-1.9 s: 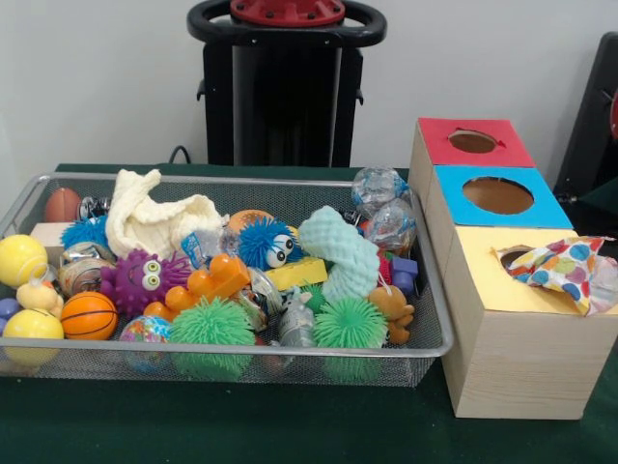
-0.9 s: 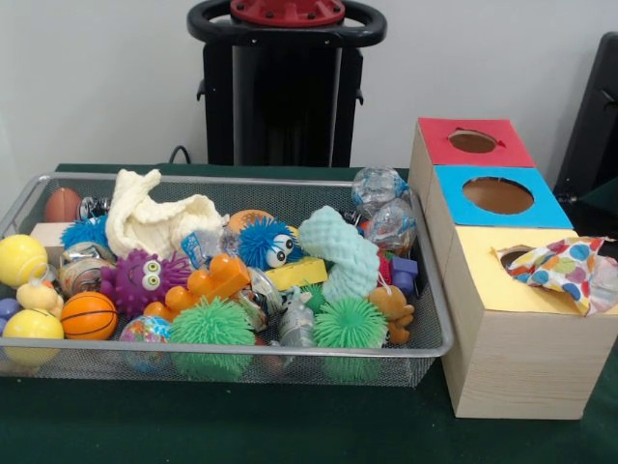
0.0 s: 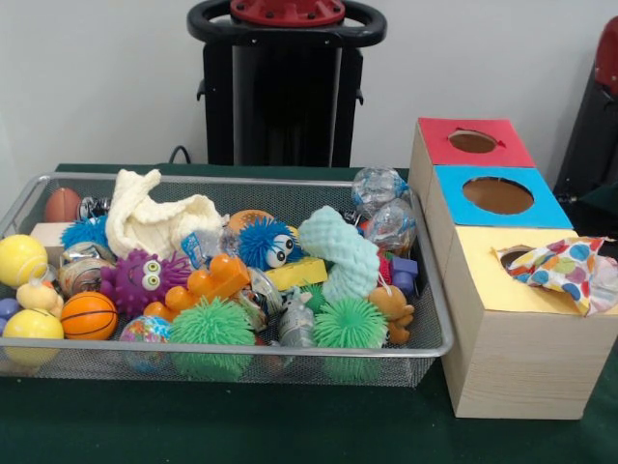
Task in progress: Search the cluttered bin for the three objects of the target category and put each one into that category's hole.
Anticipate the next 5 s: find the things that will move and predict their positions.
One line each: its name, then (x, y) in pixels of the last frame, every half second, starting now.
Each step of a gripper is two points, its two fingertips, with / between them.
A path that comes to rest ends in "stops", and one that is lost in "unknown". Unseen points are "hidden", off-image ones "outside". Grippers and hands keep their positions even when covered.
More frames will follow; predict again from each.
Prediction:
gripper: outside/(605, 183) (594, 178)/(539, 172) (566, 135)/(508, 127) outside/(573, 162) outside/(612, 202) outside/(589, 268) (597, 312)/(551, 308) (570, 293)/(526, 289) (560, 224)/(518, 220) (598, 189)/(559, 185) (575, 217)/(539, 214)

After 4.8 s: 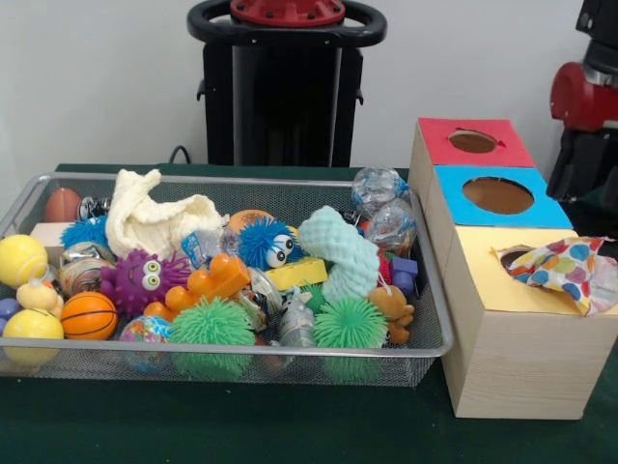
polka-dot paper napkin: (568, 271) (570, 272) (572, 273) (572, 272) (568, 271) (571, 288) (570, 284) (561, 281) (564, 279) stops
gripper: (590, 202)/(553, 199) (561, 242)/(526, 240) (565, 244)/(530, 241) (562, 241)/(528, 238) (577, 247)/(542, 244) outside/(588, 277) outside (593, 308)/(593, 308) outside outside outside

